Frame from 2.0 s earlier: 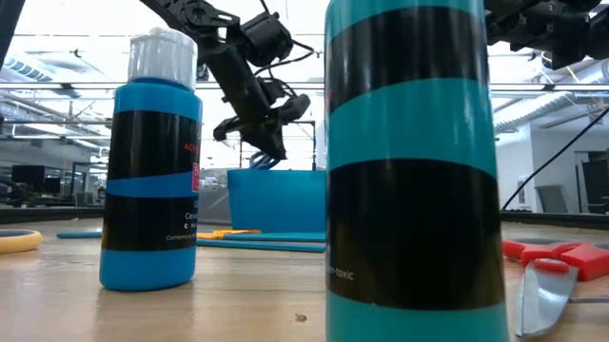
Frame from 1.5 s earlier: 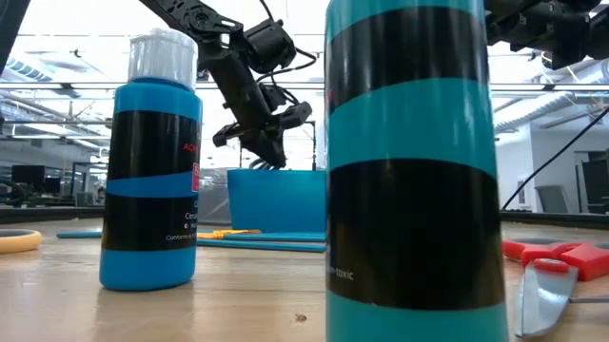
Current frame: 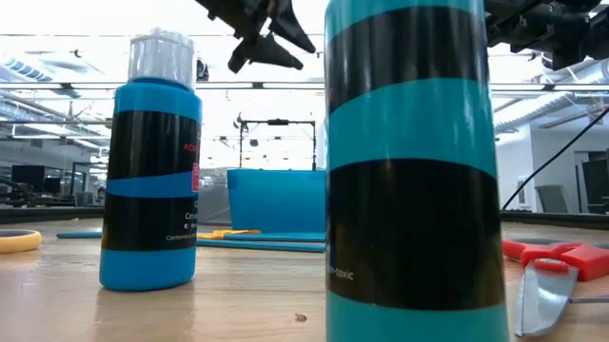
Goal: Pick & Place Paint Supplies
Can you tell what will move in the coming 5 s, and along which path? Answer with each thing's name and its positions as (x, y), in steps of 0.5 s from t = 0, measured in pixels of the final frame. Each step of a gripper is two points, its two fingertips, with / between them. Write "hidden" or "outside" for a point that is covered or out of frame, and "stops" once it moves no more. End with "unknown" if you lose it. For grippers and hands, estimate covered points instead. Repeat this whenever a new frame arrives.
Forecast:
yellow scissors: (13, 241) (13, 241) (13, 241) (16, 242) (14, 239) (15, 235) (35, 195) (93, 137) (203, 86) (242, 100) (246, 126)
robot's left gripper: (303, 66)/(315, 51) (244, 60)/(243, 28) (85, 120)/(88, 104) outside outside outside (35, 212)/(35, 212) (156, 123)/(156, 123) (233, 66)/(234, 66) (250, 77)/(251, 77) (248, 127)/(250, 128)

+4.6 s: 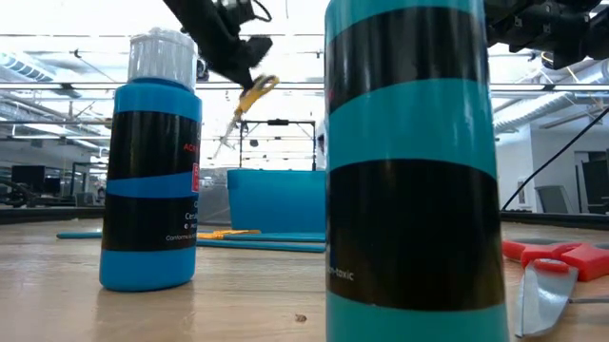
yellow scissors: (245, 106) (246, 131) (247, 155) (248, 171) hidden hidden hidden hidden hidden hidden hidden
robot's left gripper: (249, 89)/(250, 89) (248, 134)/(250, 135) (244, 146)/(246, 146) (246, 153)/(248, 154) (246, 156)/(252, 159) (246, 155)/(255, 159) (275, 124)/(283, 125) (313, 94)/(321, 87) (330, 46)/(333, 27) outside outside

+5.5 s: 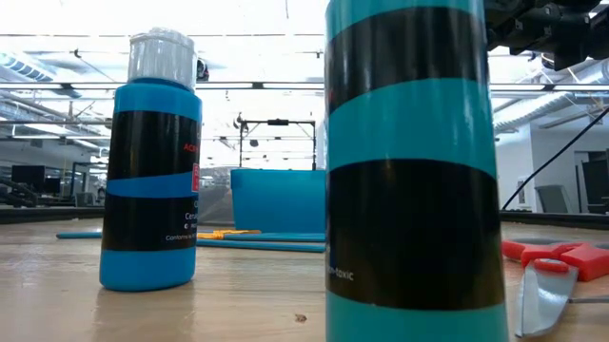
blue paint bottle: (153, 165) (153, 165) (153, 165) (154, 165) (156, 164) (176, 139) (202, 109) hidden hidden hidden hidden
robot's left gripper: outside outside outside (247, 15)/outside (219, 121)/(141, 67) (213, 198)/(136, 189) (217, 177)/(192, 165) (326, 71)/(334, 49) (348, 77)/(356, 63) stops
robot's right gripper: (436, 10)/(417, 30) (436, 9)/(417, 29) (436, 9)/(417, 29) (436, 10)/(417, 30) (436, 10)/(417, 30) (436, 10)/(417, 30) (436, 10)/(417, 30) (434, 17)/(416, 37) (386, 100)/(372, 114) (352, 88)/(339, 108) (345, 106)/(341, 112)

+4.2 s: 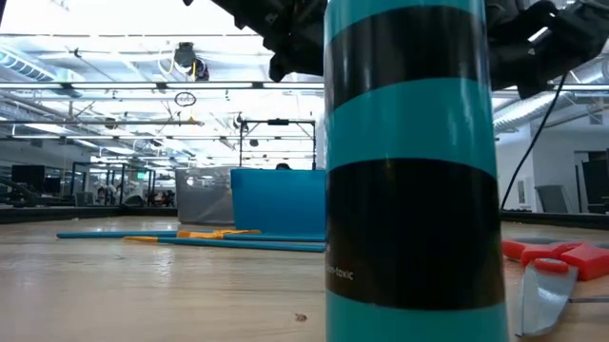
robot's left gripper: (349, 75)/(356, 63) (347, 81)/(355, 69) (348, 60)/(355, 47) (349, 19)/(360, 0) (350, 9)/outside (368, 12)/outside (376, 31)/(389, 6) (378, 34)/(384, 22) (356, 99)/(362, 93) (351, 115)/(356, 108) (345, 128)/(348, 120)
robot's right gripper: (369, 104)/(357, 122) (348, 98)/(339, 112) (343, 99)/(341, 103) (370, 84)/(369, 88) (388, 42)/(386, 48) (370, 49)/(367, 55) (367, 51)/(365, 57) (369, 63)/(366, 72) (399, 77)/(396, 93) (379, 68)/(374, 92) (349, 94)/(347, 112)

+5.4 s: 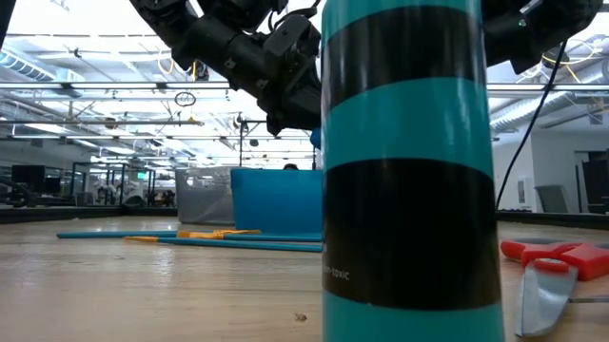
robot's left gripper: (343, 130)/(347, 122) (346, 125)/(350, 117) (348, 73)/(360, 44) (345, 77)/(360, 47) stops
robot's right gripper: (350, 97)/(348, 107) (353, 94)/(351, 102) (375, 101)/(375, 105) (402, 147)/(405, 146) (399, 176)/(402, 176) (396, 182)/(400, 181) (391, 178)/(397, 177) (388, 154)/(396, 155) (395, 99)/(397, 107) (449, 49)/(421, 71) outside

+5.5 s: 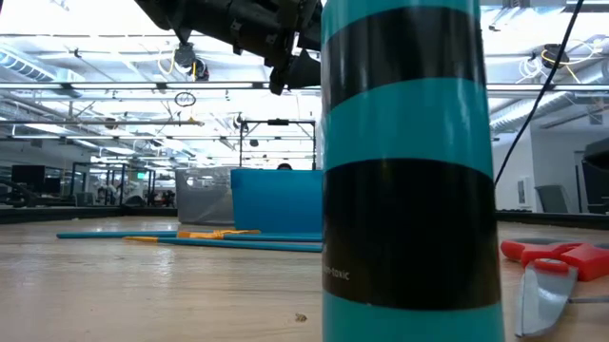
green scissors: (598, 300) hidden hidden (563, 71) hidden hidden hidden hidden (304, 122) (278, 137) (255, 154)
red scissors: (556, 272) (556, 272) (529, 260) (519, 256) stops
robot's left gripper: (345, 78)/(359, 51) (342, 86)/(357, 58) (342, 86)/(357, 59) (342, 86)/(357, 58) (347, 78)/(362, 38) (344, 85)/(359, 44) (338, 97)/(349, 71) (337, 97)/(338, 96) (291, 131)/(291, 131) (263, 151)/(263, 151) (242, 167)/(243, 167)
robot's right gripper: outside outside outside outside (459, 100)/(459, 100) (398, 79)/(398, 79) (386, 79)/(386, 79) (384, 74)/(385, 69) (398, 42)/(405, 40) (405, 41)/(409, 38) (404, 41)/(408, 38)

